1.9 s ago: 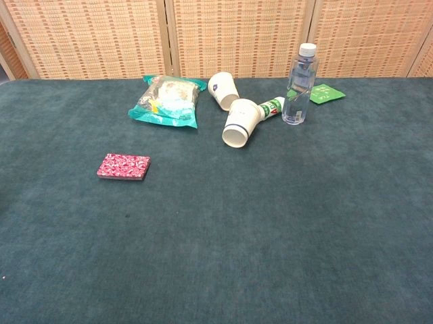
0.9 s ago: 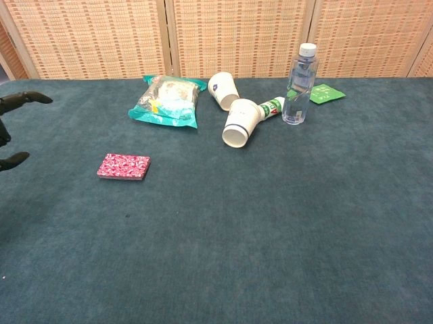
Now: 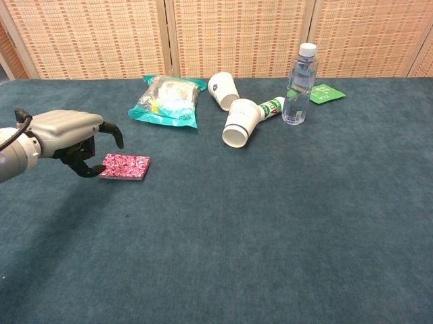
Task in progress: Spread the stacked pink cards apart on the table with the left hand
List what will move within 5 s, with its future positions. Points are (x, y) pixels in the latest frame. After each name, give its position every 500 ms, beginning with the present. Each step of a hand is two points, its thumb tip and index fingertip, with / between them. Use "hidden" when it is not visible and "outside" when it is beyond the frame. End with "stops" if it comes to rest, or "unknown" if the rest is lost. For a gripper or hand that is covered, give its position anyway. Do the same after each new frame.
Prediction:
pink patterned card: (124, 165) (124, 165) (124, 165) (124, 165) (124, 165) (124, 165) (124, 165) (124, 165) (124, 165) (122, 161) (99, 154)
left hand: (105, 167)/(122, 148) (97, 165)/(112, 136) (101, 167)/(111, 141) (118, 176)/(127, 148) (121, 179)/(129, 151) (121, 179)/(129, 153) (120, 178)/(128, 153) (120, 178)/(128, 154) (122, 178)/(128, 155) (120, 174)/(127, 151) (93, 167)/(102, 143)

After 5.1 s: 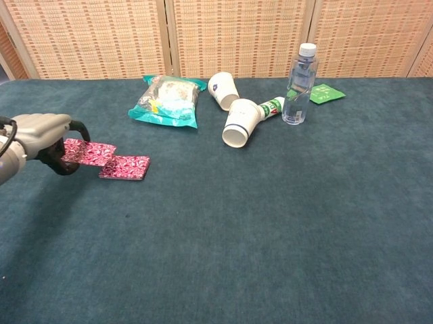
pink patterned card: (86, 152) (42, 167) (39, 167) (40, 169) (40, 169) (40, 169) (40, 169) (40, 169) (40, 169) hidden hidden
left hand: (78, 165)/(89, 142) (32, 178)/(43, 157) (30, 180)/(42, 159) (37, 187)/(57, 148) (81, 161)/(97, 141) (96, 160)/(96, 156) (111, 151)/(109, 148) (117, 163)/(129, 149) (127, 174)/(141, 149) (138, 179)/(153, 139) (140, 178)/(152, 151)

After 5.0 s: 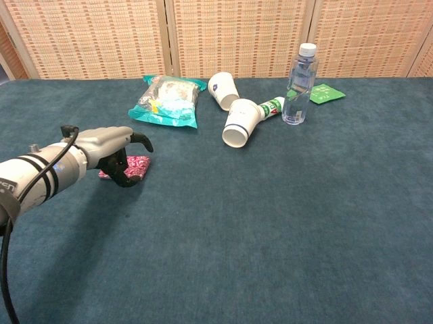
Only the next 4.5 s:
pink patterned card: (124, 167) (124, 167) (124, 167) (124, 166) (124, 165) (115, 161) (75, 164) (31, 181) (21, 191) (22, 201)
left hand: (140, 178)/(152, 151) (140, 179)/(152, 153) (133, 178)/(142, 153) (131, 177)/(139, 156) (131, 177)/(137, 155) (122, 172)/(131, 150) (81, 177)/(93, 152) (36, 194)/(52, 166) (28, 205)/(46, 173) (25, 208)/(45, 162)

